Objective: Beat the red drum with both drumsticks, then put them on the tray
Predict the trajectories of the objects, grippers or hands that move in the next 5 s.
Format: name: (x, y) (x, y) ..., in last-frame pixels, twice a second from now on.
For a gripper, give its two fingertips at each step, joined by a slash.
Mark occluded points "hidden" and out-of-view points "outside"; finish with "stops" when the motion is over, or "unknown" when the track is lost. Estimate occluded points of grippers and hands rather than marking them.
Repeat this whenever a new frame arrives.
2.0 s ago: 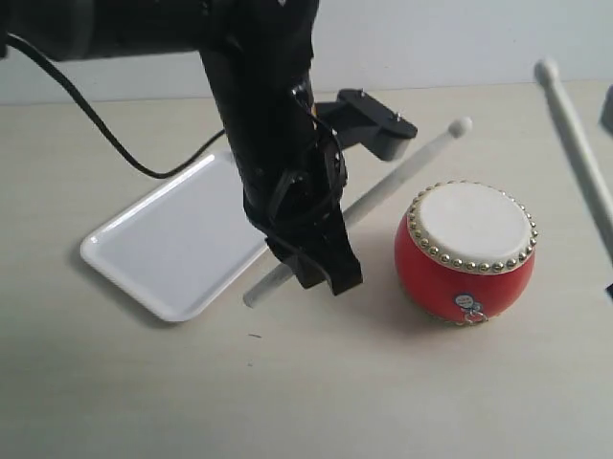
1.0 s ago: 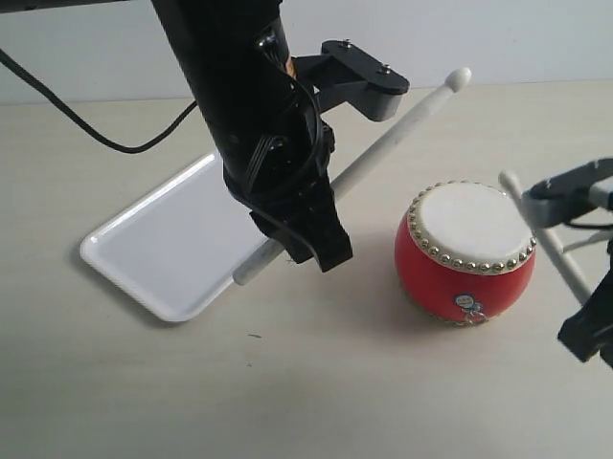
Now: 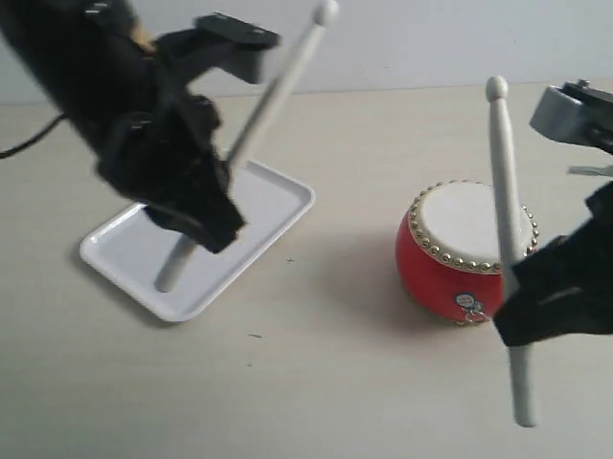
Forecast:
white wooden drumstick: (243, 150) hidden hidden hidden hidden hidden hidden (154, 112) (161, 139) (169, 171) (179, 192)
white wooden drumstick: (511, 251) (198, 167) (205, 199) (213, 230) (217, 235) (221, 239) (212, 234) (209, 234) (204, 232) (200, 230) (205, 232)
robot's left gripper: (213, 237)/(225, 249) outside outside outside outside outside outside (129, 189)/(139, 195) (137, 206)/(146, 213) (147, 217)/(157, 223) (154, 241)/(163, 247)
robot's right gripper: (495, 331)/(513, 327) (173, 193)/(189, 202) (170, 233)/(184, 243) (186, 249)/(198, 259) (197, 254)/(209, 264) (199, 256)/(214, 268) (197, 214)/(207, 217) (369, 207)/(369, 206) (478, 309)/(478, 309) (489, 329)/(489, 328) (488, 329)/(489, 329)

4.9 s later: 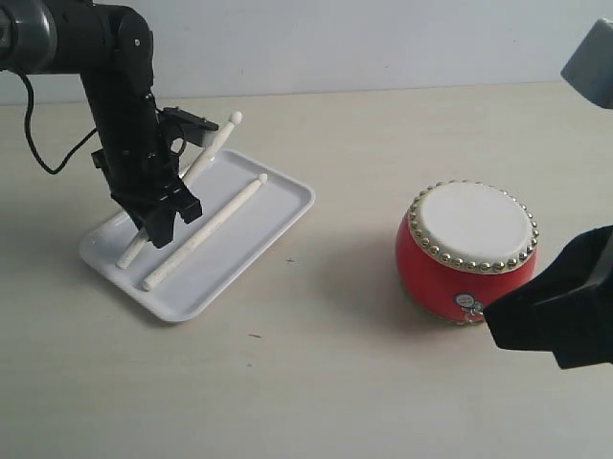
white wooden drumstick: (179, 190) (176, 201) (177, 217) (177, 225) (172, 223) (173, 219) (177, 203) (180, 205) (182, 216) stops
robot's left gripper: (154, 237)/(163, 243) (148, 246)/(157, 253) (144, 250)/(153, 257) (136, 246)/(151, 258) (133, 247)/(144, 254) (133, 246)/(144, 253) (144, 228)/(155, 235) (142, 227)/(159, 237) (132, 198)/(133, 199) outside outside
robot's right gripper: (488, 329)/(489, 329) (488, 329)/(489, 329) (488, 329)/(489, 329) (488, 328)/(488, 328) (486, 325)/(487, 324) (485, 323)/(486, 323) (485, 323)/(486, 323) (485, 323)/(486, 323) (461, 257)/(462, 256) (569, 181)/(569, 181) (573, 209)/(573, 208)

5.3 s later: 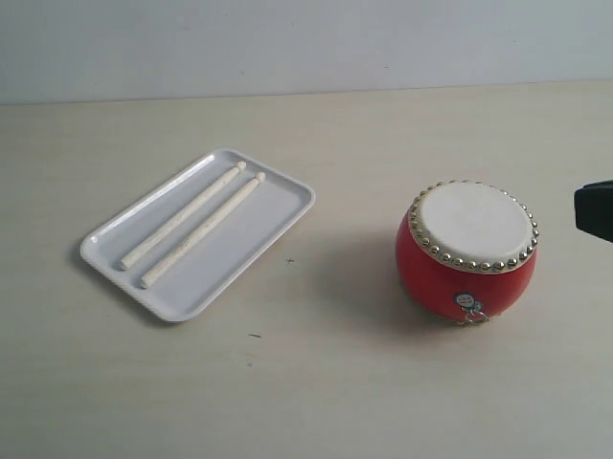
robot's right gripper: (572, 211)/(572, 210) (572, 211)/(573, 211) (572, 211)/(573, 211) (572, 211)/(573, 211) (572, 211)/(573, 211) (578, 206)/(578, 206) outside outside outside outside outside

